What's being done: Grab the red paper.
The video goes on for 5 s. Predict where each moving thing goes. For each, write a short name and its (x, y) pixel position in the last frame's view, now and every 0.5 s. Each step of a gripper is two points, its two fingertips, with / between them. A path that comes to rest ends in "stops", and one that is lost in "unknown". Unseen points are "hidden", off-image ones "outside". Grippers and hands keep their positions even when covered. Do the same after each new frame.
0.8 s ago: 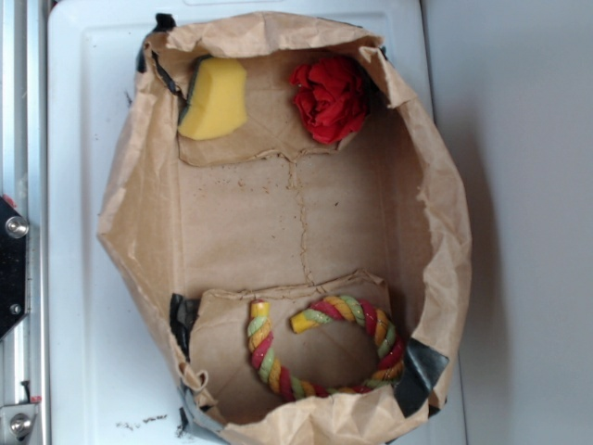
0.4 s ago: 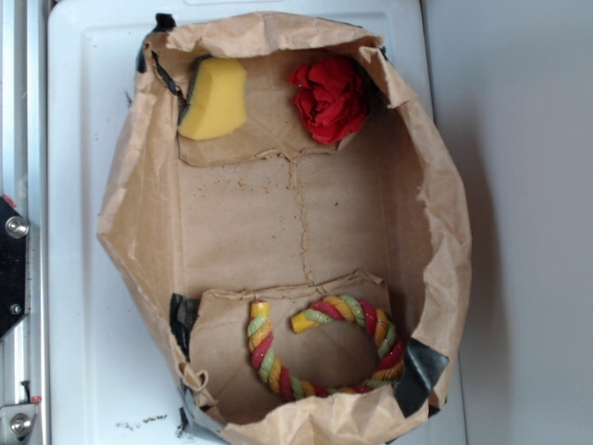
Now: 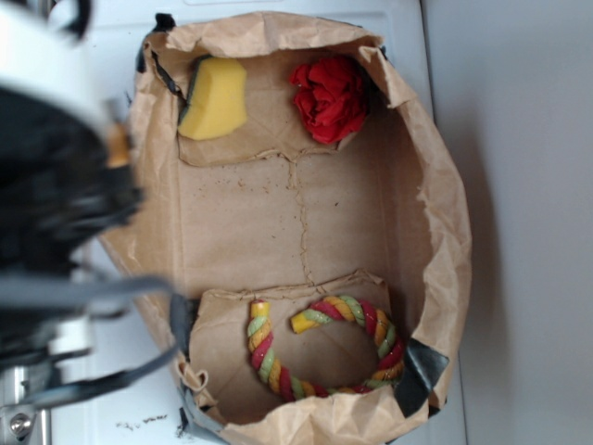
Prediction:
robot's right gripper: (78, 135)/(95, 274) (236, 101)/(262, 216) (321, 106)/(338, 207) (329, 78)/(344, 173) (321, 49)/(338, 141) (333, 39)/(347, 131) (340, 33)/(343, 126) (360, 47)/(315, 128) (354, 60)/(302, 140) (367, 50)/(318, 127) (382, 51)/(332, 124)

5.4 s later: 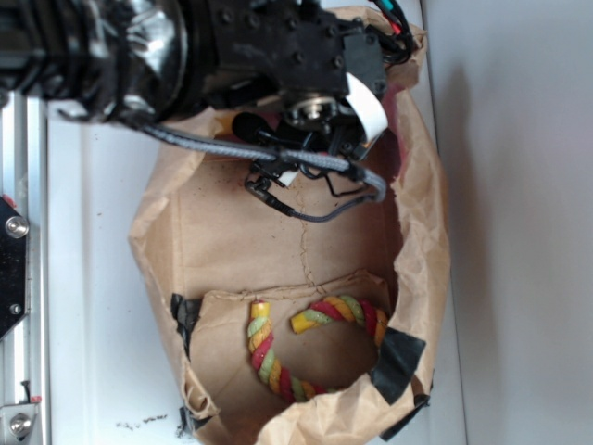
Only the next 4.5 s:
crumpled red paper: hidden hidden hidden (331, 110) (327, 110) (315, 118) (294, 127) (277, 127) (284, 133) (273, 169)
robot's right gripper: (384, 62)/(335, 133) (383, 79)/(333, 148) (396, 70)/(347, 140) (404, 85)/(356, 151) (398, 93)/(359, 148) (378, 87)/(353, 132) (355, 87)/(334, 138) (335, 86)/(328, 144) (355, 112)/(361, 177) (330, 149)/(336, 215)

